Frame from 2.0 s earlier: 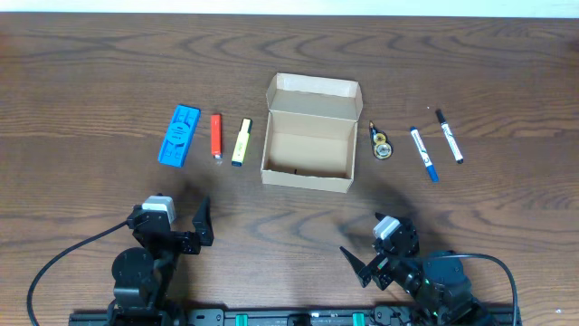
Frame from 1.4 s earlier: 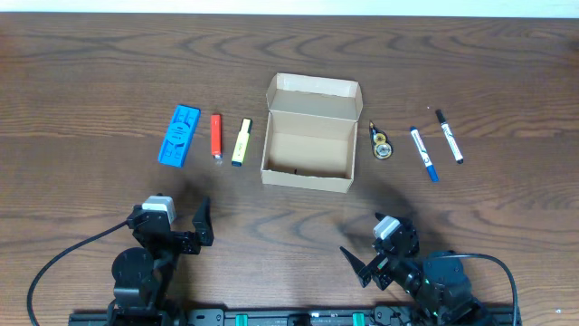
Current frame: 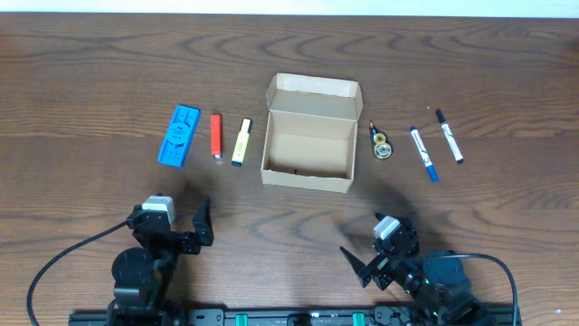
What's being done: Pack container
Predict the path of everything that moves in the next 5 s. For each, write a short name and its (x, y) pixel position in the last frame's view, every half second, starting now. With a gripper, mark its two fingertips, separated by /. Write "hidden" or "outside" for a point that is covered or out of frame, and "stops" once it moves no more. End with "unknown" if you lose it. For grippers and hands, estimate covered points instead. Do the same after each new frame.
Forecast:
robot's left gripper: (164, 195)/(208, 199) (164, 195)/(208, 199) (164, 195)/(208, 199) (164, 195)/(208, 199) (164, 195)/(208, 199) (164, 195)/(208, 199) (167, 195)/(210, 200) (174, 200)/(215, 204) (139, 173)/(186, 170) (150, 122)/(194, 133) (157, 114)/(196, 129)

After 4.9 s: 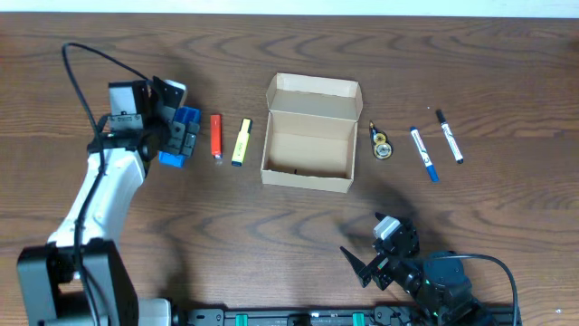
blue plastic eraser: (179, 136) (179, 136) (180, 137) (182, 138) (182, 137) (194, 102) (249, 101) (311, 132) (310, 149) (309, 160) (305, 160)
robot's left gripper: (155, 115)/(194, 129) (160, 111)/(197, 126) (163, 125)/(199, 137) (168, 131)/(197, 140) (173, 134)/(192, 140) (167, 101)/(187, 107) (272, 99)/(285, 119) (304, 123)/(308, 145) (307, 141)/(308, 163) (307, 151)/(306, 172) (302, 149)/(301, 170)

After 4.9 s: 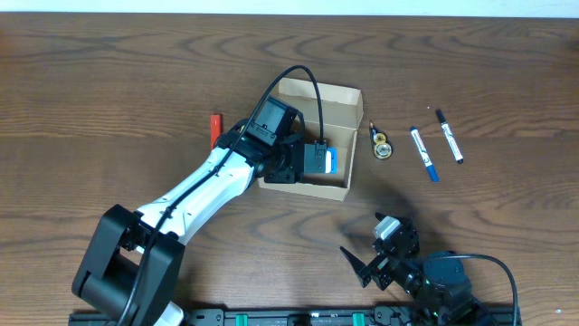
blue plastic eraser: (305, 160) (304, 158) (303, 159) (301, 162) (298, 172) stops
robot's left gripper: (303, 149)/(302, 170) (302, 149)/(301, 170) (302, 147)/(300, 169) (300, 150)/(298, 172) (301, 147)/(297, 176) (303, 110)/(309, 144) (229, 80)/(254, 105) (188, 92)/(216, 101) (200, 128)/(225, 132) (210, 133)/(230, 136) (215, 132)/(221, 133)

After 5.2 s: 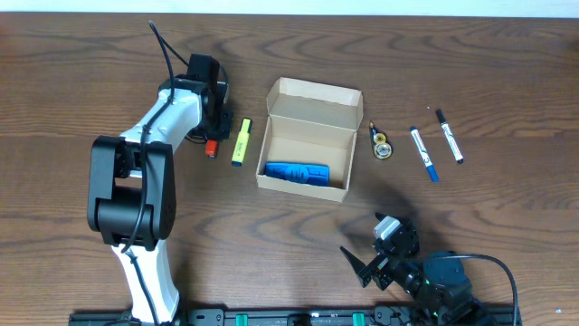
red stapler: (214, 135) (214, 99) (295, 111) (302, 139) (303, 150) stops
robot's left gripper: (214, 132)/(221, 133) (220, 92)/(227, 93) (305, 117)/(308, 124) (310, 148)/(308, 155) (303, 148)/(301, 155) (297, 141)/(296, 147) (299, 138)/(296, 151) (301, 125)/(300, 137) (283, 112)/(288, 122) (245, 144)/(246, 145) (213, 127)/(219, 130)

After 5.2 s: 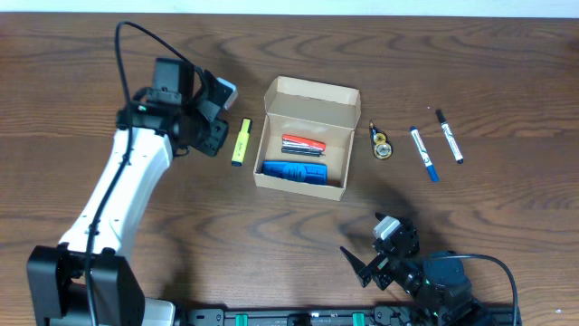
robot's left gripper: (215, 127)/(227, 134) (219, 138)/(234, 147) (231, 138)/(246, 147) (231, 140)/(248, 148) (237, 143)/(243, 146) (222, 103)/(229, 106) (293, 119)/(300, 122) (325, 148)/(332, 149) (330, 155)/(337, 156) (335, 157)/(344, 158) (331, 156)/(348, 159)

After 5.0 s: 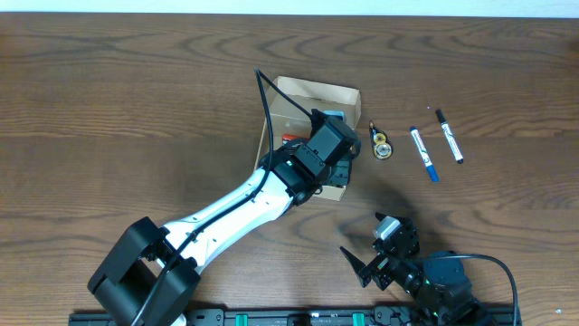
blue plastic eraser: hidden hidden (294, 172) (294, 172) (294, 172) (294, 172) (294, 172) (298, 174) (304, 177) stops
robot's left gripper: (331, 156)/(348, 159) (326, 156)/(340, 162) (261, 161)/(276, 172) (225, 169)/(248, 186) (219, 163)/(259, 195) stops
robot's right gripper: (342, 248)/(375, 216) (342, 248)/(375, 216) (342, 248)/(375, 216) (342, 248)/(375, 216) (342, 237)/(373, 224) (344, 223)/(376, 212) (339, 176)/(379, 174) (343, 166)/(385, 168) (358, 165)/(402, 164) (369, 139)/(417, 135) (389, 124)/(433, 113)

